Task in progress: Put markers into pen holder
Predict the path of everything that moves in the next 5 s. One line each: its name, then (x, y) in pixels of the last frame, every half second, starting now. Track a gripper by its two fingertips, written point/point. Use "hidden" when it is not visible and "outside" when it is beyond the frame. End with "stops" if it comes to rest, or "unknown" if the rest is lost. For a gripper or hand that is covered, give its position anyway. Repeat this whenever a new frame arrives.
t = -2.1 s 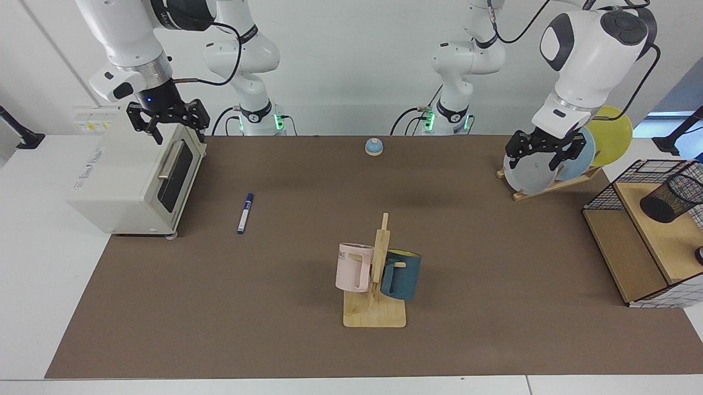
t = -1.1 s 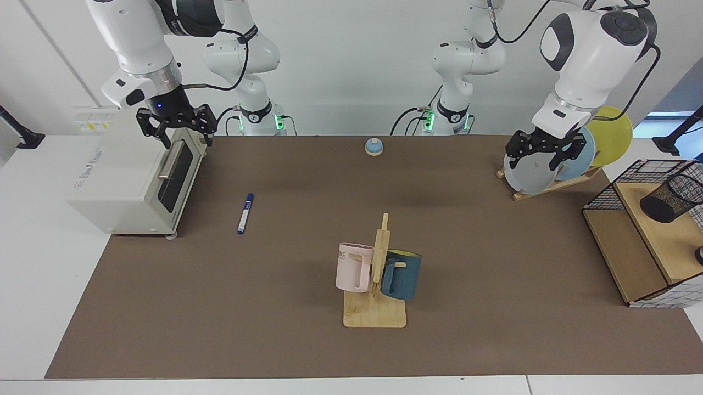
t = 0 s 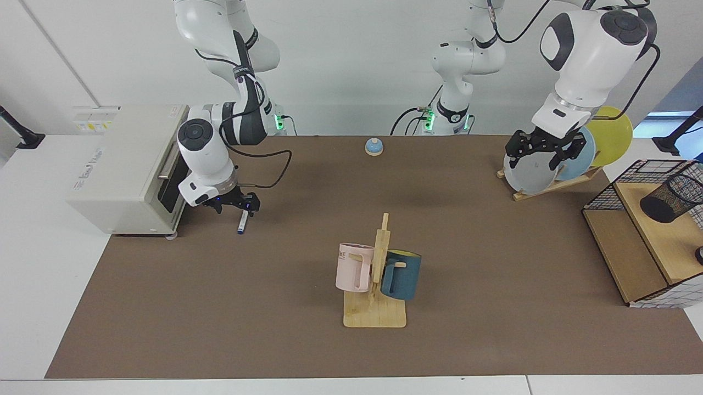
blue and white marker: (245, 213) (245, 213) (245, 213) (246, 212) (268, 205) (324, 184) (365, 168) (398, 157) (417, 152) (423, 148) (423, 148)
robot's left gripper: (513, 166)/(550, 168) (513, 166)/(550, 168) (513, 166)/(550, 168) (513, 166)/(550, 168) (512, 166)/(550, 168) (512, 164)/(550, 167) (497, 157)/(535, 170) (470, 144)/(502, 164) (462, 137)/(479, 164) (447, 135)/(450, 162) (433, 135)/(433, 160)
robot's right gripper: (222, 212)/(251, 215) (226, 213)/(254, 217) (228, 220)/(253, 224) (239, 223)/(244, 224) (256, 215)/(261, 216) (313, 193)/(317, 196) (357, 173)/(359, 177) (385, 163)/(386, 168) (402, 157)/(403, 162) (406, 154)/(407, 159) (407, 154)/(407, 159)

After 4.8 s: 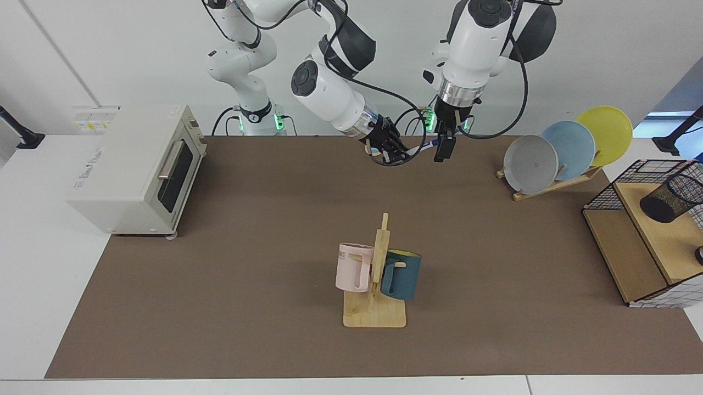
blue and white marker: (423, 148) (423, 148) (423, 148) (432, 153) (464, 162) (525, 165) (593, 164) (646, 160) (691, 165) hidden (701, 187)
robot's left gripper: (437, 134)/(437, 161) (432, 141)/(432, 157) (432, 148)/(432, 153) (440, 150)/(440, 155) (480, 154)/(482, 159) (540, 155)/(543, 160) (615, 150)/(619, 155) (674, 143)/(678, 149) outside outside outside
robot's right gripper: (407, 154)/(407, 159) (407, 154)/(407, 159) (407, 154)/(408, 159) (403, 143)/(409, 165) (351, 154)/(371, 172) (266, 168)/(298, 175) (203, 169)/(241, 167) (198, 164)/(236, 162) (188, 164)/(226, 164) stops

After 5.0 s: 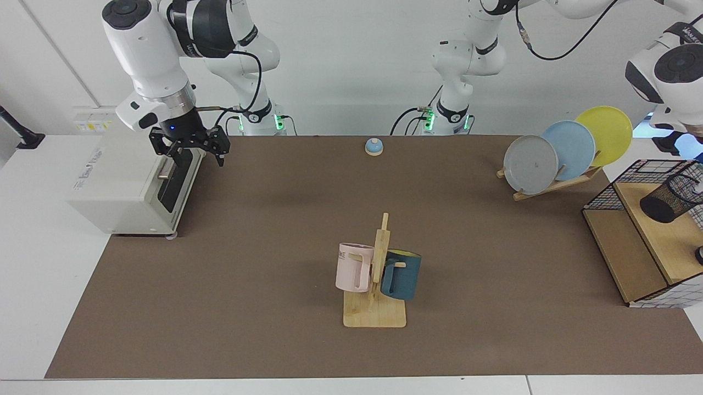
blue and white marker: (701, 187) (697, 182) (691, 181) (682, 188) (679, 195) stops
robot's left gripper: outside outside outside (700, 164)/outside (692, 153)/outside (637, 173)/(665, 201) (572, 189)/(599, 216) (530, 182)/(563, 203) (504, 162)/(541, 176) (500, 160)/(538, 163) (510, 156)/(548, 156)

